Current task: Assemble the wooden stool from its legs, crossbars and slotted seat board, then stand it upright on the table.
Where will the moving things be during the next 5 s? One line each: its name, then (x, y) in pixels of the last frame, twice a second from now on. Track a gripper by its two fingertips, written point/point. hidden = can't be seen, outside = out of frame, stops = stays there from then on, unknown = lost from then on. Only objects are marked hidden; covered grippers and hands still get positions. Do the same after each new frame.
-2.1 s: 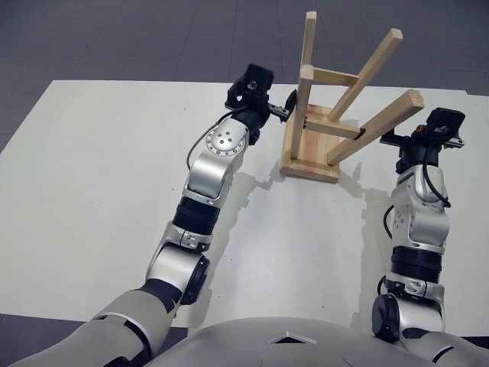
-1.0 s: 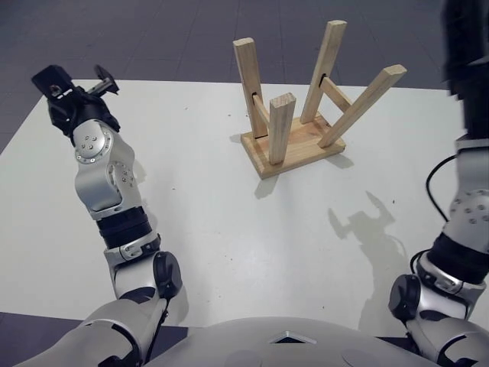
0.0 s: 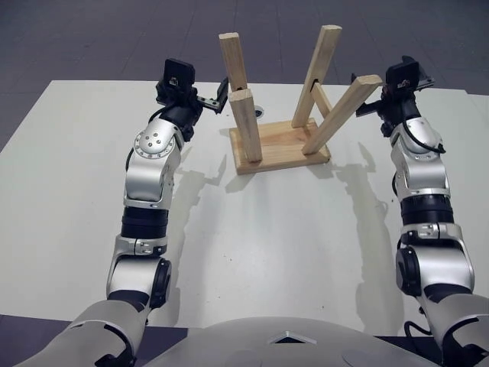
wooden stool: (284, 111) (277, 112) (277, 112) (277, 112) (275, 115) (264, 134) (253, 152) (248, 151) (243, 149) (238, 148) (241, 145)
left gripper: (228, 77)/(170, 67) (183, 86)/(126, 83) (172, 70)/(144, 49) (229, 115)/(214, 84) (225, 108)/(217, 93) (217, 92)/(211, 89) (209, 76)/(205, 84) (209, 75)/(204, 85) (209, 74)/(202, 85) (209, 73)/(201, 86) (175, 45)/(165, 65)
right gripper: (353, 73)/(406, 57) (380, 76)/(436, 70) (389, 56)/(421, 36) (335, 115)/(353, 85) (326, 119)/(344, 103) (312, 107)/(323, 102) (297, 96)/(303, 101) (284, 92)/(294, 100) (272, 88)/(284, 99) (259, 84)/(274, 98) (276, 85)/(293, 105)

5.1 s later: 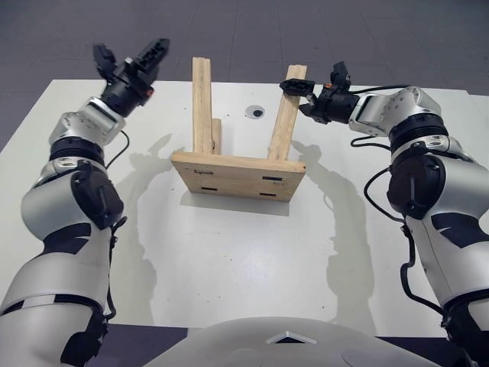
wooden stool: (241, 144) (241, 144) (241, 144) (241, 144) (241, 144) (242, 143) (244, 135) (248, 100) (244, 81) (235, 82) (235, 81)
left gripper: (168, 40)/(157, 60) (17, 65)/(0, 80) (90, 121)/(59, 116) (186, 173)/(157, 135) (197, 169)/(173, 141) (197, 170)/(179, 150) (196, 150)/(186, 140) (195, 68)/(189, 73) (189, 21)/(188, 36) (185, 14)/(170, 24) (119, 0)/(71, 0)
right gripper: (280, 85)/(297, 106) (412, 37)/(461, 44) (384, 99)/(425, 85) (299, 177)/(319, 148) (292, 182)/(308, 153) (288, 179)/(300, 158) (292, 160)/(299, 151) (311, 81)/(313, 86) (309, 32)/(310, 47) (295, 17)/(315, 28) (338, 0)/(392, 0)

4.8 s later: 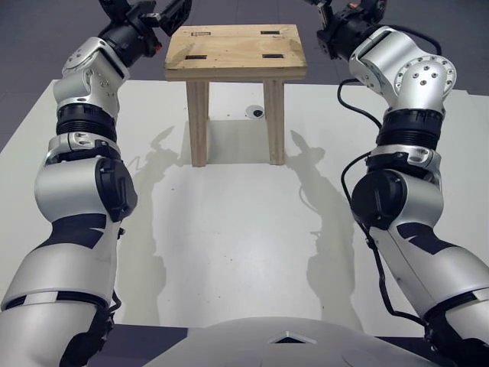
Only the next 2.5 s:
left gripper: (190, 0)/(150, 0) (75, 21)/(22, 31) (65, 68)/(14, 94) (76, 106)/(33, 135) (79, 105)/(37, 133) (83, 100)/(40, 128)
right gripper: (303, 0)/(346, 0) (365, 0)/(428, 0) (379, 16)/(443, 17) (379, 56)/(437, 60) (396, 59)/(454, 66) (392, 60)/(450, 66)

